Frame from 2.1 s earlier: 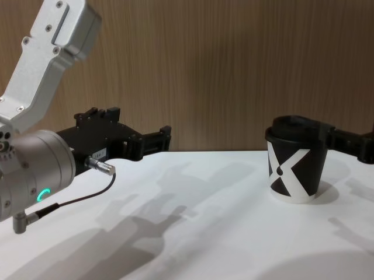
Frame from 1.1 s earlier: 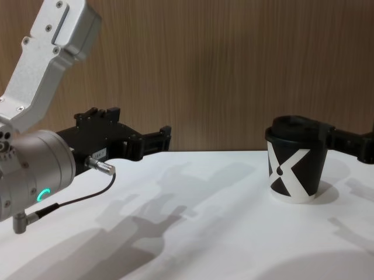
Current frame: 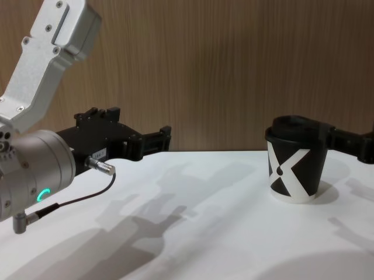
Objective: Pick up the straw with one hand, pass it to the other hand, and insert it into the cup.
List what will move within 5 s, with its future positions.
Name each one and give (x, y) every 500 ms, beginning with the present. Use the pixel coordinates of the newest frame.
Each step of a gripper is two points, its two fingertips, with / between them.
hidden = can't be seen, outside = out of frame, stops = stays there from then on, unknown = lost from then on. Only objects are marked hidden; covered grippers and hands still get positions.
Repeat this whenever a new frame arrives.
right gripper: (323, 134)/(373, 127) (336, 138)/(373, 131) outside outside outside outside outside outside outside outside outside

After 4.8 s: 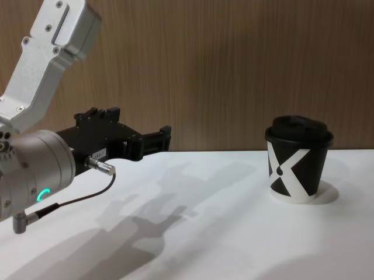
white drinking straw: hidden hidden hidden hidden hidden hidden (371, 87) (369, 30) hidden hidden hidden

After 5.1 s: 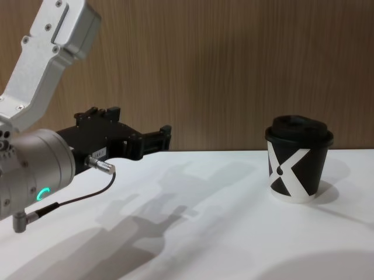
left gripper: (116, 114)/(168, 136) (127, 100)/(178, 114) outside outside outside outside outside outside outside outside outside

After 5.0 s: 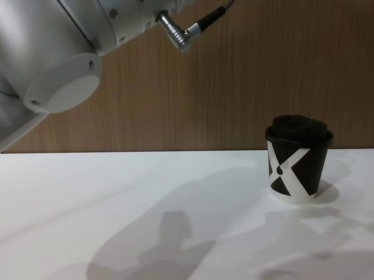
white drinking straw: hidden hidden hidden hidden hidden (332, 7) (320, 15) (309, 23) (303, 30) (302, 37) (303, 44)

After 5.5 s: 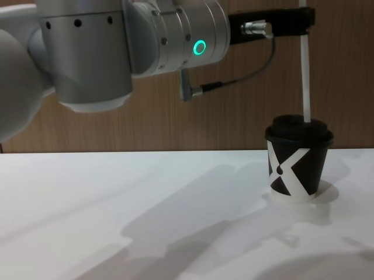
white drinking straw: (304, 51) (306, 56) (306, 64) (307, 73) (307, 85) (310, 109) (311, 114) stops
left gripper: (303, 17)/(311, 17) (304, 22)/(313, 22) (304, 31)/(313, 30) (306, 41)/(314, 41) (306, 45)/(323, 44) (296, 46)/(337, 46) (291, 47)/(343, 46) (290, 47)/(345, 47) (287, 47)/(341, 47) (285, 44)/(340, 42) (281, 36)/(335, 34)

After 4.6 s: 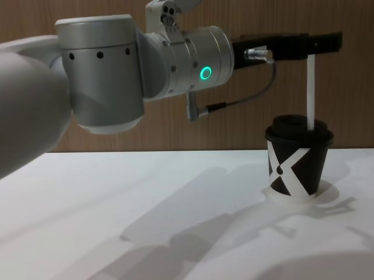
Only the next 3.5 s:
left gripper: (285, 43)/(340, 41) (280, 34)/(334, 32) (266, 33)/(319, 33) (257, 33)/(311, 34) (251, 33)/(306, 36) (244, 33)/(300, 38) (239, 36)/(295, 41) (238, 37)/(294, 42)

